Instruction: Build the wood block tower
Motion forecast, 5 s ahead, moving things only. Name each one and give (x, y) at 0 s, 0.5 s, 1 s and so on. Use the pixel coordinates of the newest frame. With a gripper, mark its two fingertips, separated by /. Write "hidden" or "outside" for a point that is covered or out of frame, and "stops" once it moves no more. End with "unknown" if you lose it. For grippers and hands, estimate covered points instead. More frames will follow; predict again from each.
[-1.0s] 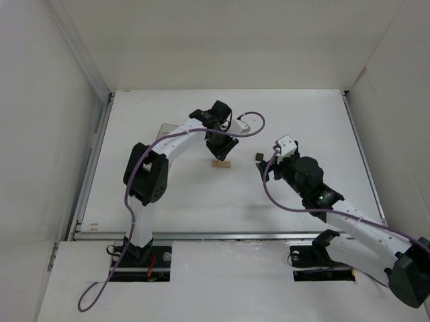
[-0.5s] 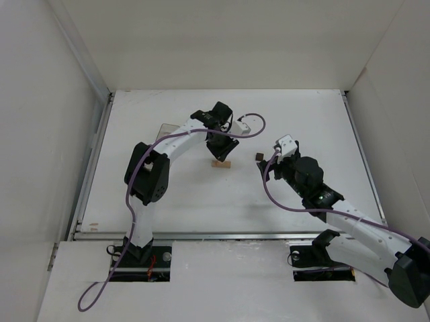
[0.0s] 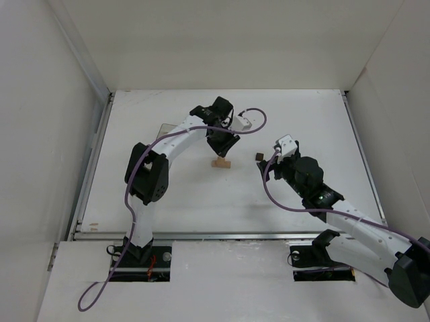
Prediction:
dark brown cube: (259, 157) (259, 157) (259, 157) (259, 157) (259, 157) (259, 157) (259, 157) (259, 157) (257, 157) hidden (221, 153)
robot's left gripper: (221, 151)/(224, 156) (218, 157)/(222, 161) (219, 156)/(222, 161) (220, 156)/(223, 161) (219, 155)/(225, 162) (220, 138)/(234, 154) (179, 120)/(202, 129) (176, 121)/(199, 129) (176, 121)/(199, 129) (164, 120)/(188, 123) (158, 120)/(181, 120)
robot's right gripper: (256, 162)/(277, 149) (257, 163)/(277, 151) (257, 163)/(277, 151) (257, 163)/(277, 151) (258, 164)/(278, 151) (259, 147)/(282, 142) (253, 150)/(272, 153) (254, 160)/(269, 162) (256, 156)/(263, 157) (226, 142)/(234, 144) (219, 153)/(226, 154)

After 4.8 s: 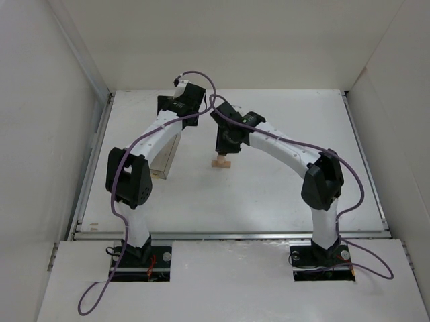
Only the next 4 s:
robot's left gripper: (160, 120)/(184, 121) (157, 120)/(180, 120) (156, 120)/(180, 119) (155, 120)/(179, 120) (155, 120)/(179, 120) (155, 120)/(179, 119) (154, 119)/(178, 117) (153, 118)/(176, 117) unknown
robot's right gripper: (219, 150)/(226, 151) (218, 152)/(225, 153) (217, 153)/(224, 153) (218, 153)/(225, 154) (215, 154)/(228, 155) (213, 154)/(235, 155) (327, 106)/(350, 120) (350, 123)/(373, 138) unknown

